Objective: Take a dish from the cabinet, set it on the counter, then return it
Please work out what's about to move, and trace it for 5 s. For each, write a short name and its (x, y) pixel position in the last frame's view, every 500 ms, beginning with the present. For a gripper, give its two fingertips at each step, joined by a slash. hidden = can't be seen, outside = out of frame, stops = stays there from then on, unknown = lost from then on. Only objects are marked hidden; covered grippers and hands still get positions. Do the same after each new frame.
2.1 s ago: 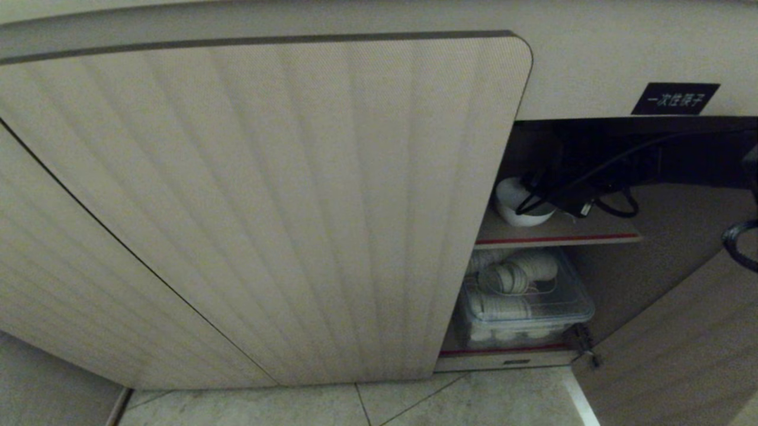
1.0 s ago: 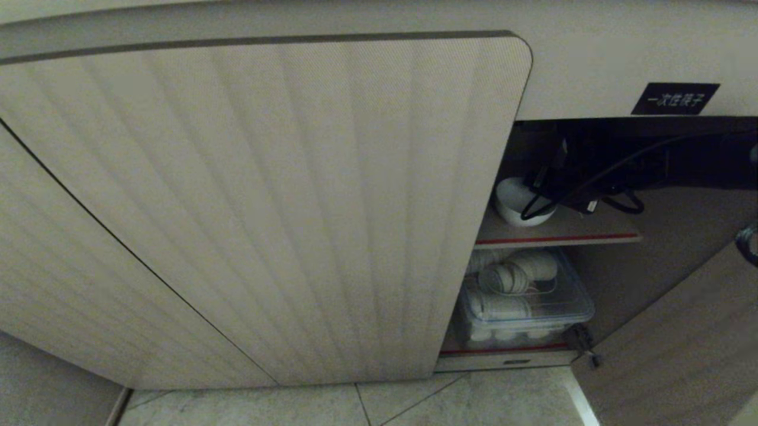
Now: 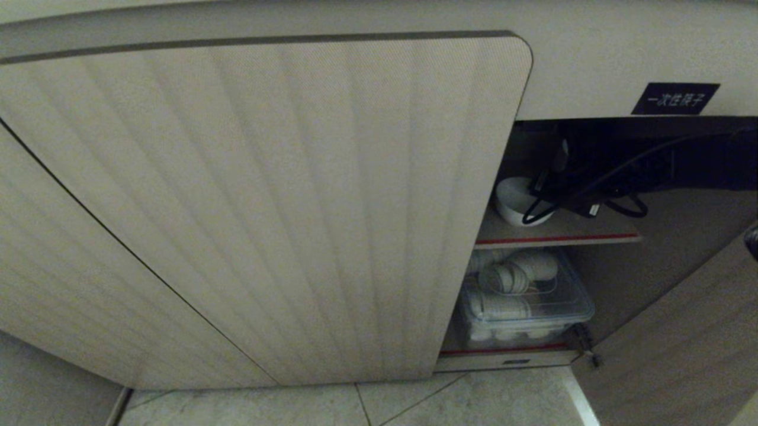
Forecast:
small white bowl: (525, 201) (523, 194) (522, 190) (521, 188) (522, 184) (522, 182) (521, 183) stops
robot's right gripper: (527, 190)/(567, 205) (547, 199)/(550, 200) (547, 199)/(550, 200) (547, 197)/(550, 198) (546, 196)/(549, 197) (544, 191)/(547, 192) (542, 195)/(545, 196) (536, 202)/(538, 204) (531, 205)/(533, 207) stops

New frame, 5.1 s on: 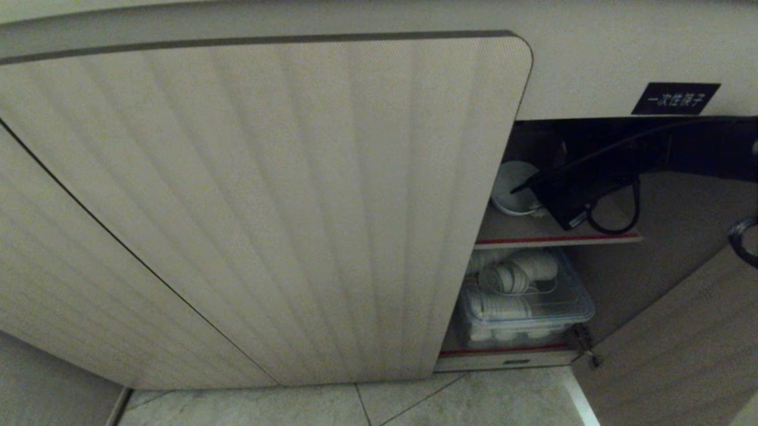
robot's right gripper: (531, 207)/(533, 210) (521, 196)/(542, 220) (519, 189)/(548, 221) (521, 190)/(560, 219) (520, 186)/(564, 211) (517, 184)/(564, 205) (517, 180)/(565, 199) (517, 178)/(565, 194) (518, 175)/(566, 190) (521, 176)/(571, 189) (528, 176)/(571, 187)

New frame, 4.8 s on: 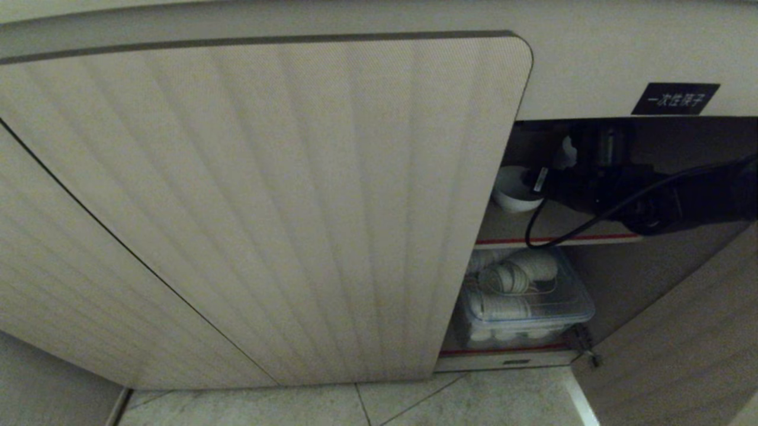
robot's right gripper: (522, 175)/(573, 187) (538, 177)/(563, 183) (553, 180)/(555, 181) (560, 187)/(562, 188) (567, 189)/(569, 189) (576, 197)/(578, 197) (590, 202)/(592, 203) (600, 206)/(603, 207) (612, 217)/(615, 218) (627, 234)/(630, 234) (653, 257)/(656, 258)

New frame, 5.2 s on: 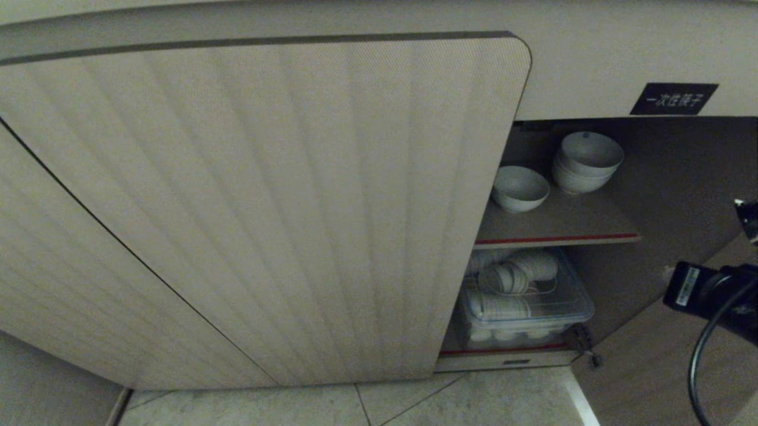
robot's right gripper: (665, 272)/(668, 273) (694, 286)/(697, 286) (733, 303)/(736, 304) outside outside outside outside outside stops

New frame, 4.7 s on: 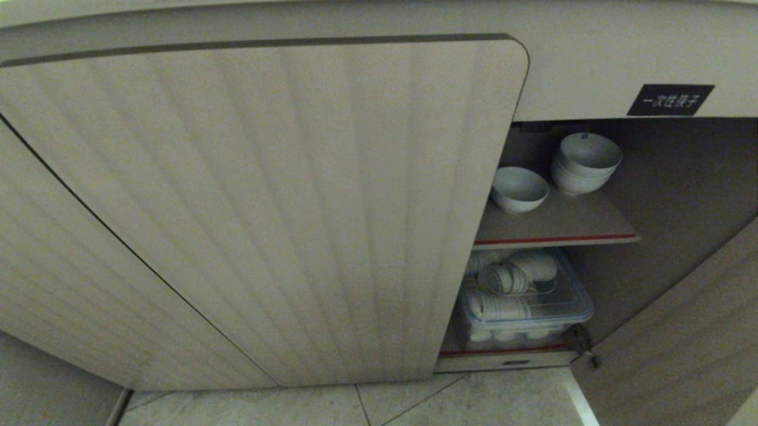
small white bowl: (520, 189) (520, 189) (515, 181) (511, 172) (506, 163) (500, 152) (494, 141) (488, 130) stops

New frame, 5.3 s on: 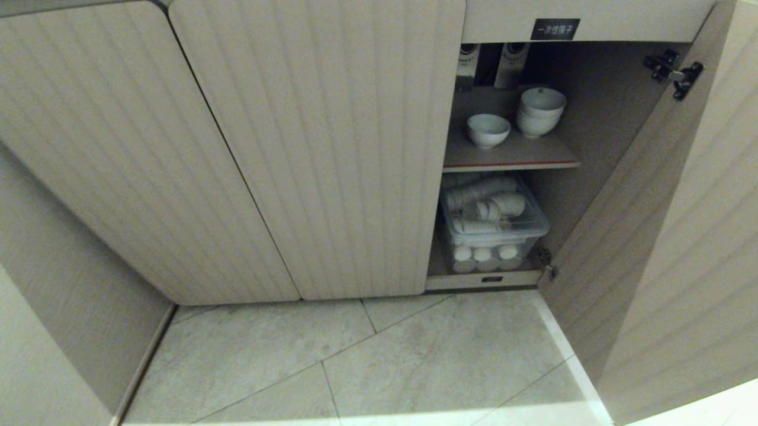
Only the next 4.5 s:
small white bowl: (488, 130) (461, 130) (435, 130) (407, 131) (396, 131) stops

